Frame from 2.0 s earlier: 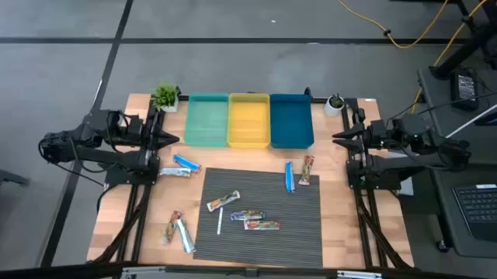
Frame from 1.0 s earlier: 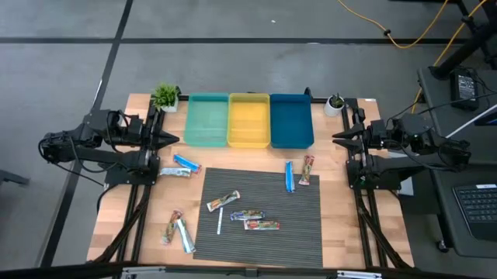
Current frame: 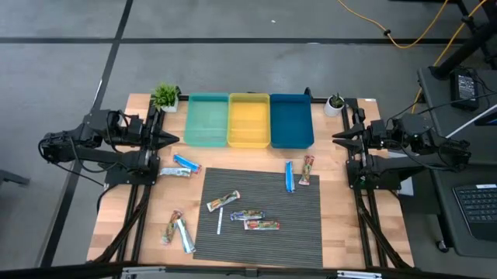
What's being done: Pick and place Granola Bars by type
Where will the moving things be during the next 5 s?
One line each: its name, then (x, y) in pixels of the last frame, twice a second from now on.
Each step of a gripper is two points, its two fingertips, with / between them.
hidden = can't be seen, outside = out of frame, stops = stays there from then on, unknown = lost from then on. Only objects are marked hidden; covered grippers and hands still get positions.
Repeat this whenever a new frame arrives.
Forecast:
robot's left gripper: (181, 139)/(181, 140) (181, 139)/(181, 140) (181, 139)/(181, 140) (180, 139)/(180, 139) (182, 136)/(182, 136) (203, 148)/(203, 150) (207, 154)/(207, 156) (207, 154)/(207, 156) (207, 155)/(207, 157) (207, 159)/(207, 161) (204, 169)/(203, 171)
robot's right gripper: (332, 141)/(331, 137) (332, 141)/(331, 137) (332, 141)/(331, 137) (332, 141)/(332, 137) (332, 141)/(332, 137) (327, 142)/(326, 138) (313, 146)/(314, 143) (308, 169)/(309, 157) (311, 170)/(315, 159) (305, 170)/(314, 163) (303, 172)/(313, 166)

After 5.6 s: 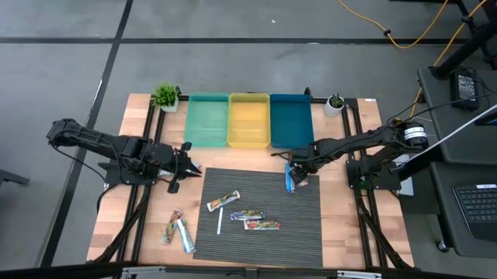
red and green granola bar: (306, 170) hidden hidden hidden hidden hidden (289, 121) stops
robot's left gripper: (202, 174)/(201, 176) (202, 175)/(201, 178) (202, 175)/(201, 177) (203, 172)/(202, 174) (203, 172)/(202, 174) (203, 172)/(202, 174) (203, 172)/(202, 174) (203, 172)/(202, 174) (199, 172)/(199, 174) (198, 165)/(198, 168) (199, 154)/(200, 163)
robot's right gripper: (300, 175)/(308, 169) (303, 175)/(304, 174) (301, 167)/(302, 166) (299, 126)/(300, 125) (300, 117)/(301, 116) (293, 120)/(294, 119) (291, 124)/(292, 123) (289, 122)/(292, 116) (288, 123)/(292, 115) (289, 143)/(292, 135) (282, 150)/(285, 142)

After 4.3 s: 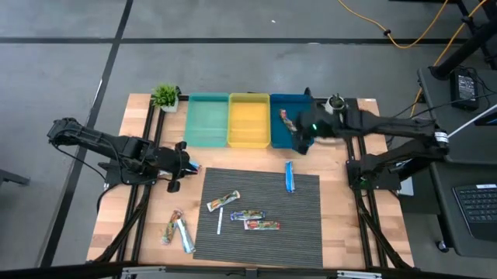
colourful blue-backed granola bar: (187, 164) (187, 164) (187, 164) (187, 164) (187, 164) (187, 164) (187, 164) (187, 164) (187, 164) (188, 162) (196, 158)
robot's left gripper: (198, 170)/(197, 172) (199, 159)/(199, 165) (200, 155)/(200, 166) (199, 155)/(199, 165) (200, 150)/(201, 160) (185, 152)/(186, 162) (190, 154)/(192, 164) (189, 159)/(193, 167) (188, 160)/(191, 169) (189, 163)/(191, 168) (204, 161)/(204, 161)
robot's right gripper: (291, 132)/(295, 123) (282, 151)/(285, 143) (282, 150)/(285, 142) (282, 150)/(285, 141) (283, 150)/(286, 142) (284, 151)/(287, 143) stops

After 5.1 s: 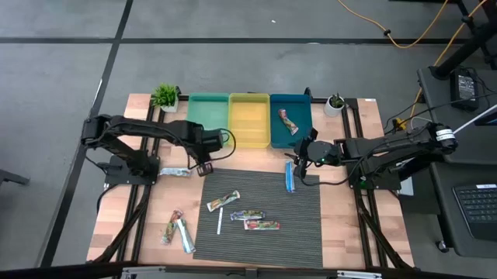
colourful blue-backed granola bar: (199, 157) (210, 139) (218, 131) (224, 128) (236, 127) (244, 127) (246, 128) (249, 128) (253, 128) (258, 129) (287, 122)
robot's left gripper: (208, 159)/(208, 159) (217, 140)/(217, 140) (221, 131)/(221, 131) (228, 129)/(228, 129) (240, 129)/(240, 129) (249, 128)/(249, 129) (249, 129)/(249, 129) (248, 129)/(248, 129) (240, 119)/(240, 126) (230, 127)/(231, 138) (230, 131)/(231, 141)
robot's right gripper: (285, 154)/(288, 145) (284, 153)/(287, 145) (279, 148)/(281, 139) (272, 138)/(275, 128) (270, 136)/(273, 118) (250, 136)/(250, 117) (240, 134)/(240, 116) (240, 130)/(240, 124) (240, 129)/(240, 125) (254, 127)/(255, 123) (283, 120)/(284, 116)

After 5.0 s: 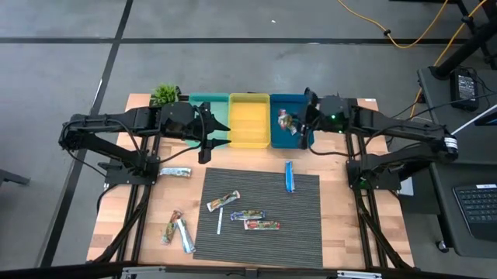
colourful blue-backed granola bar: (287, 122) (309, 85) (303, 87) (299, 95) (295, 103) (291, 111) stops
robot's right gripper: (283, 120)/(284, 116) (309, 87)/(312, 84) (310, 89)/(312, 87) (302, 98)/(304, 95) (295, 113)/(296, 111) (297, 111)/(299, 109) (297, 117)/(301, 111) (296, 123)/(300, 116) (298, 150)/(302, 143) (295, 161)/(300, 154) (287, 176)/(293, 168)

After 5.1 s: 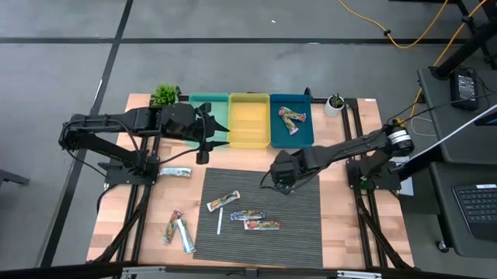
blue granola bar: (290, 177) (290, 177) (290, 177) (290, 177) hidden hidden (288, 195) (289, 189) (276, 146) (267, 106) (262, 90)
robot's left gripper: (229, 133)/(229, 143) (225, 142)/(224, 153) (224, 141)/(224, 152) (224, 141)/(224, 151) (224, 141)/(224, 151) (224, 141)/(224, 151) (224, 141)/(224, 151) (225, 141)/(225, 151) (225, 138)/(225, 149) (226, 134)/(227, 145) (224, 127)/(226, 137)
robot's right gripper: (286, 177)/(292, 170) (286, 180)/(297, 170) (283, 189)/(295, 179) (286, 188)/(294, 181) (289, 186)/(292, 183) (288, 187)/(289, 184) (300, 220)/(297, 216) (293, 203)/(291, 198) (280, 158)/(280, 154) (266, 111)/(266, 107) (263, 102)/(263, 99)

